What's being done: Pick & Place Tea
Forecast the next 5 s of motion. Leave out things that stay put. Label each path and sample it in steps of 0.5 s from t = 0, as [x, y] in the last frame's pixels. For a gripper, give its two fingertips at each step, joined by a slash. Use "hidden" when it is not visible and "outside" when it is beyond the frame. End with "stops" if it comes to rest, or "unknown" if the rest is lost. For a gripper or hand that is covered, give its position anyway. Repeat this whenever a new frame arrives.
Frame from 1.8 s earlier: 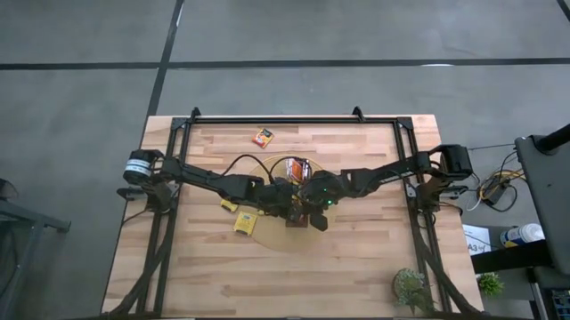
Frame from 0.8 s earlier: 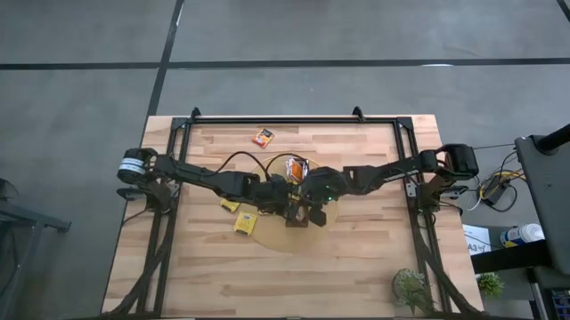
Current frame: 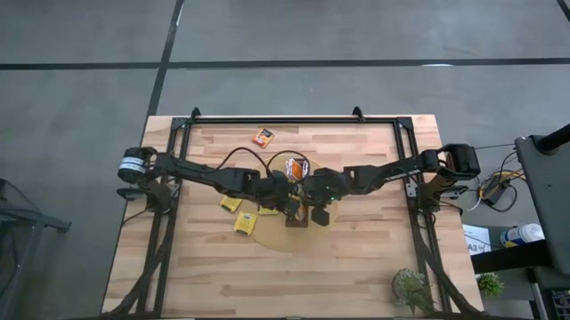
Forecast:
robot's left gripper: [291, 203]/[291, 203] [294, 205]/[294, 205] [295, 205]/[295, 205] [294, 204]/[294, 204] [287, 202]/[287, 202] [288, 204]/[288, 204] [294, 206]/[294, 206] [305, 204]/[305, 204] [301, 193]/[301, 193] [281, 162]/[282, 163] [262, 140]/[271, 145]
robot's right gripper: [303, 204]/[303, 204] [299, 204]/[299, 204] [292, 204]/[292, 204] [297, 206]/[297, 206] [303, 199]/[303, 199] [316, 178]/[316, 178] [324, 168]/[324, 167] stops

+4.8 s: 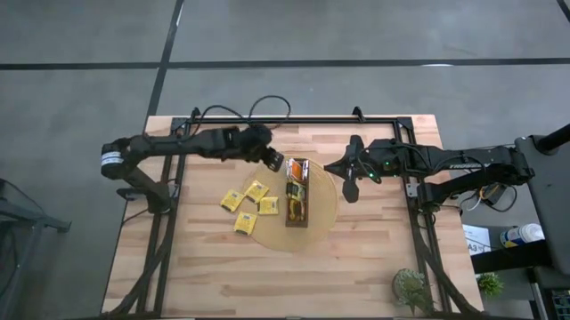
robot's left gripper: [271, 150]/[277, 153] [254, 128]/[264, 133] [256, 125]/[266, 131] [262, 126]/[269, 133] [256, 121]/[264, 128] [258, 126]/[265, 133] [259, 129]/[265, 135] [260, 132]/[260, 132] [261, 126]/[261, 126] [268, 131]/[271, 137] [265, 131]/[269, 141]

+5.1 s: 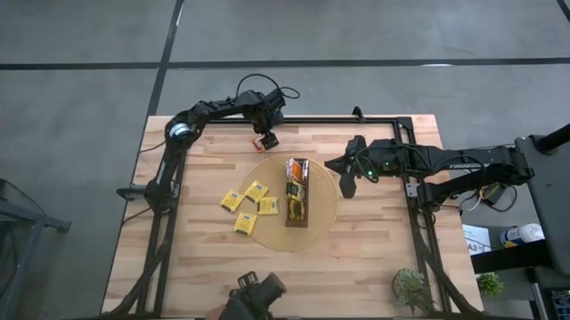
orange tea packet: [263, 142] [261, 142] [258, 141] [266, 131] [292, 125] [309, 142] [314, 152] [315, 155] [315, 156] [315, 158] [315, 165]
robot's left gripper: [264, 131]/[269, 142] [264, 133]/[269, 143] [264, 138]/[265, 138] [273, 125]/[273, 125] [294, 114]/[294, 114] [313, 131]/[313, 131] [318, 139]/[318, 139] [320, 142]/[320, 142] [320, 143]/[320, 143] [320, 144]/[321, 145] [319, 151]/[317, 167]
robot's right gripper: [325, 164]/[325, 164] [325, 164]/[325, 164] [325, 164]/[325, 164] [325, 164]/[325, 164] [323, 162]/[323, 162] [320, 159]/[321, 155] [319, 157]/[322, 149] [318, 155]/[321, 148] [318, 155]/[321, 149] [314, 156]/[314, 156] [317, 175]/[317, 175]

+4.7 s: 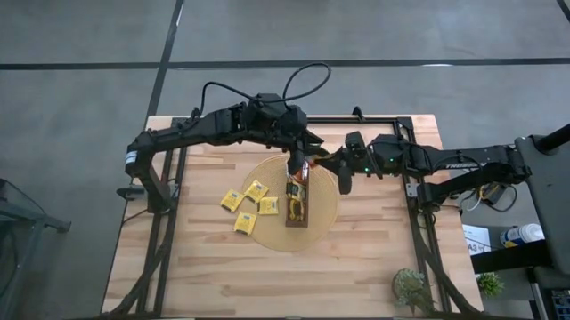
orange tea packet: [314, 159] [315, 168] [316, 178] [313, 184] [301, 196] [295, 200] [292, 199] [290, 198] [291, 197] [292, 194] [294, 192]
robot's left gripper: [320, 140]/[321, 147] [314, 158]/[313, 173] [315, 161]/[313, 175] [310, 164]/[308, 177] [296, 176]/[294, 188] [283, 187]/[281, 200] [285, 190]/[284, 203] [287, 192]/[287, 193] [287, 192]/[287, 192] [286, 182]/[286, 182] [286, 180]/[286, 180]
robot's right gripper: [315, 160]/[315, 160] [318, 177]/[318, 177] [320, 181]/[320, 181] [319, 188]/[319, 188] [304, 206]/[304, 206] [296, 206]/[296, 205] [295, 201]/[295, 201] [295, 201]/[295, 201] [294, 203]/[293, 197] [315, 196]/[313, 184] [349, 164]/[351, 151]

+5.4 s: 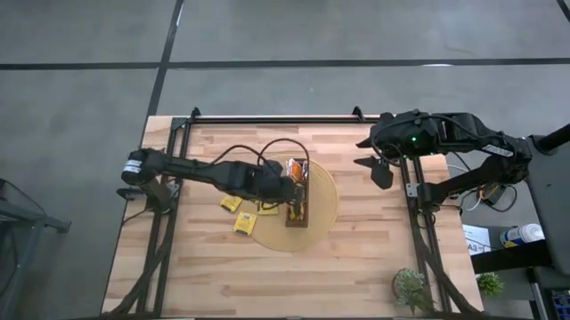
robot's left gripper: [286, 191]/[286, 191] [288, 200]/[288, 200] [285, 197]/[285, 197] [286, 200]/[286, 200] [289, 204]/[289, 204] [288, 205]/[288, 205] [290, 204]/[290, 204] [289, 207]/[295, 208] [293, 206]/[300, 207] [295, 206]/[295, 206] [303, 206]/[303, 206]

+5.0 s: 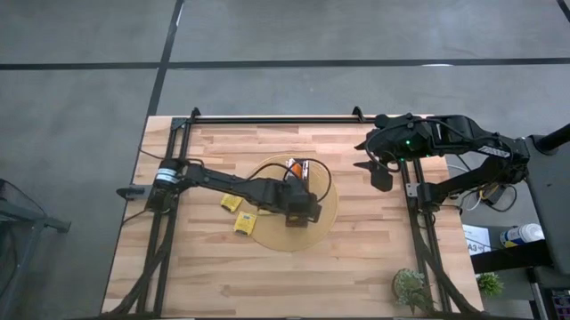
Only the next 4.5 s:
robot's left gripper: [303, 206]/[303, 206] [300, 207]/[300, 207] [288, 185]/[288, 185] [263, 178]/[268, 181] [236, 188]/[246, 197] [226, 196]/[230, 208] [228, 198]/[225, 211] [231, 201]/[227, 214] [232, 204]/[227, 216] [227, 213]/[226, 216]
robot's right gripper: [354, 165]/[356, 150] [354, 164]/[355, 150] [353, 165]/[355, 150] [343, 163]/[346, 149] [329, 170]/[332, 157] [324, 173]/[327, 160] stops

